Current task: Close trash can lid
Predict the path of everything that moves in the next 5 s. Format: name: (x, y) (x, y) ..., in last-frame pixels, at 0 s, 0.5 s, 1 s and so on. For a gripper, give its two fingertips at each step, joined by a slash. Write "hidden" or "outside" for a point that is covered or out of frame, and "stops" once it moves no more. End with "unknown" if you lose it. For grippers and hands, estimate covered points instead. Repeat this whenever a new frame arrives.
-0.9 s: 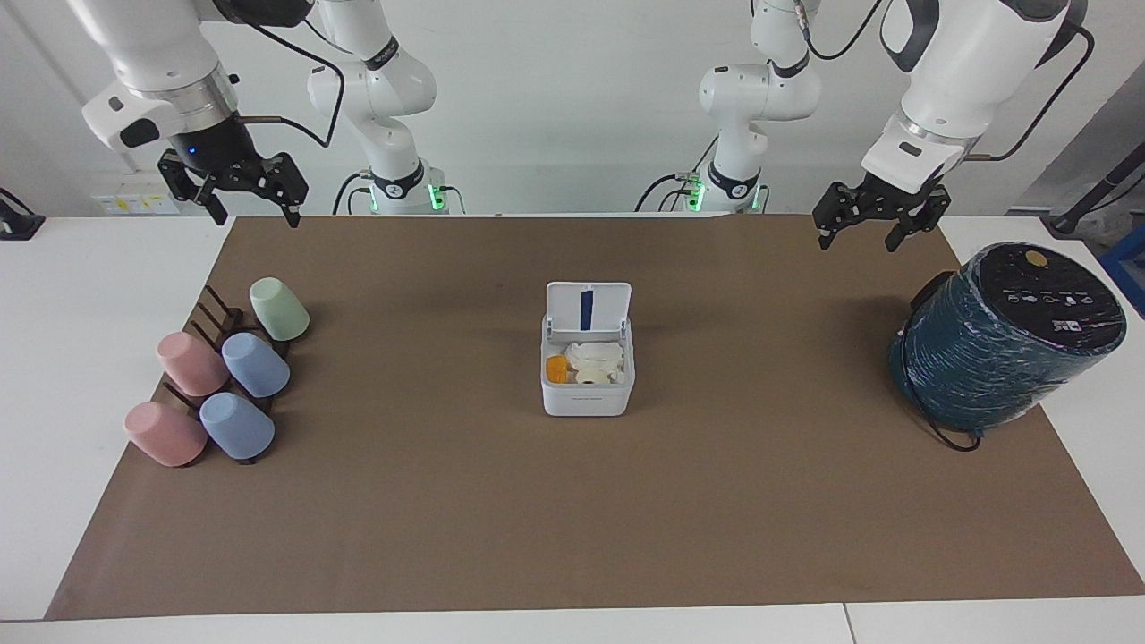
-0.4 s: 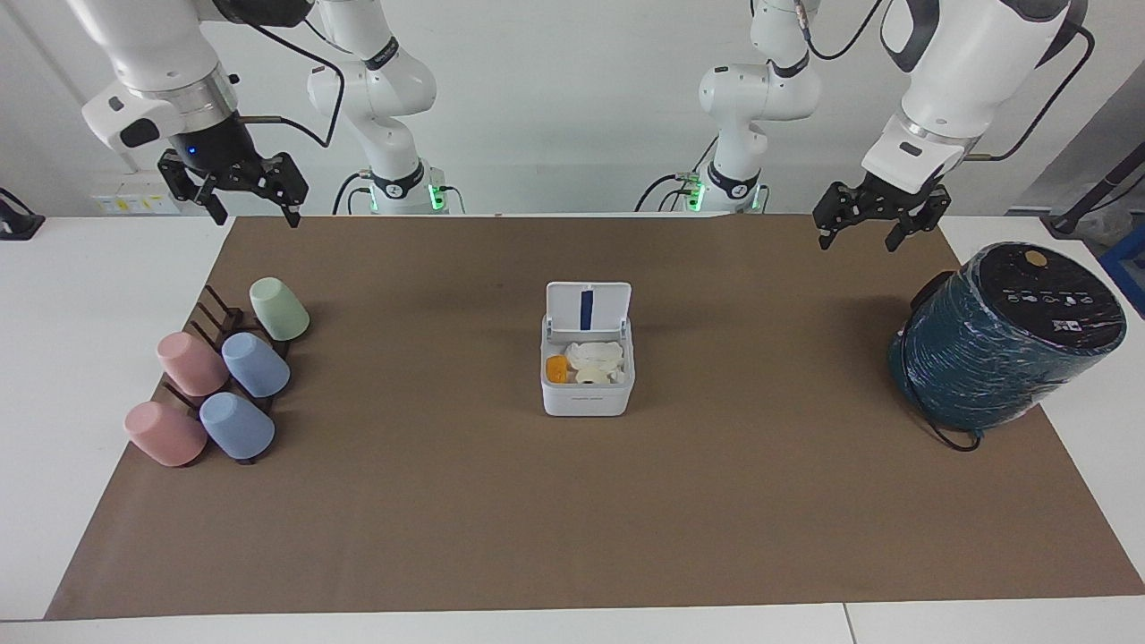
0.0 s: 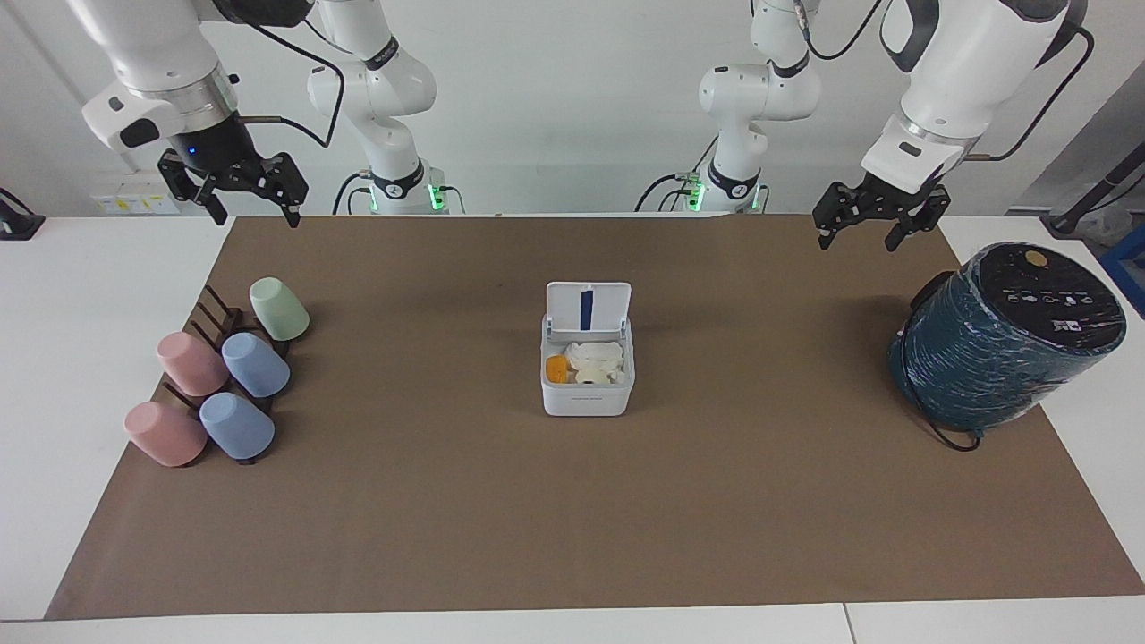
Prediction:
white trash can lid: (587, 306) (587, 306) (587, 306) (587, 306) (587, 306) (587, 306) (587, 311) (587, 322) (587, 334) (587, 344) (587, 349)
robot's left gripper: (830, 244)/(893, 245) (801, 238)/(864, 242) (748, 230)/(809, 232) (668, 227)/(697, 225) (629, 236)/(630, 236) (596, 262)/(596, 262) (588, 295)/(588, 295) (603, 325)/(604, 325) (612, 341)/(612, 341) (610, 360)/(611, 360) (609, 364)/(610, 364)

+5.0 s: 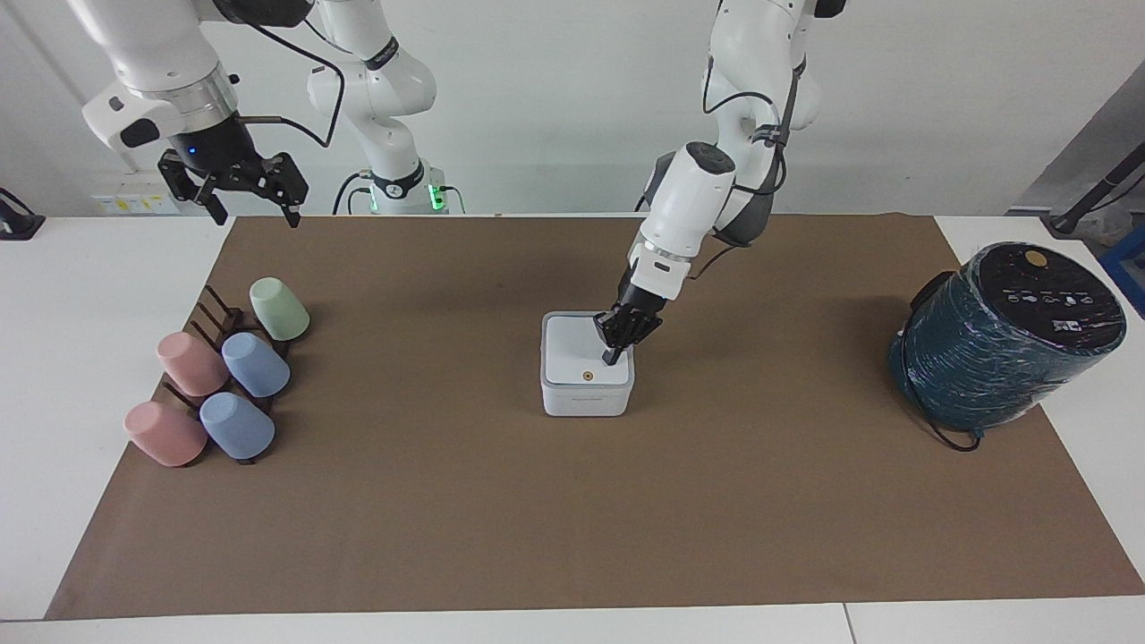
robot's left gripper: (609, 364)/(610, 364) (609, 366)/(609, 366) (609, 366)/(610, 366) (673, 340)/(673, 340) (774, 306)/(774, 306) (824, 257)/(824, 257) (864, 235)/(867, 235) (880, 234)/(892, 234) (869, 234)/(915, 233) (853, 234)/(915, 236) (851, 233)/(913, 236)

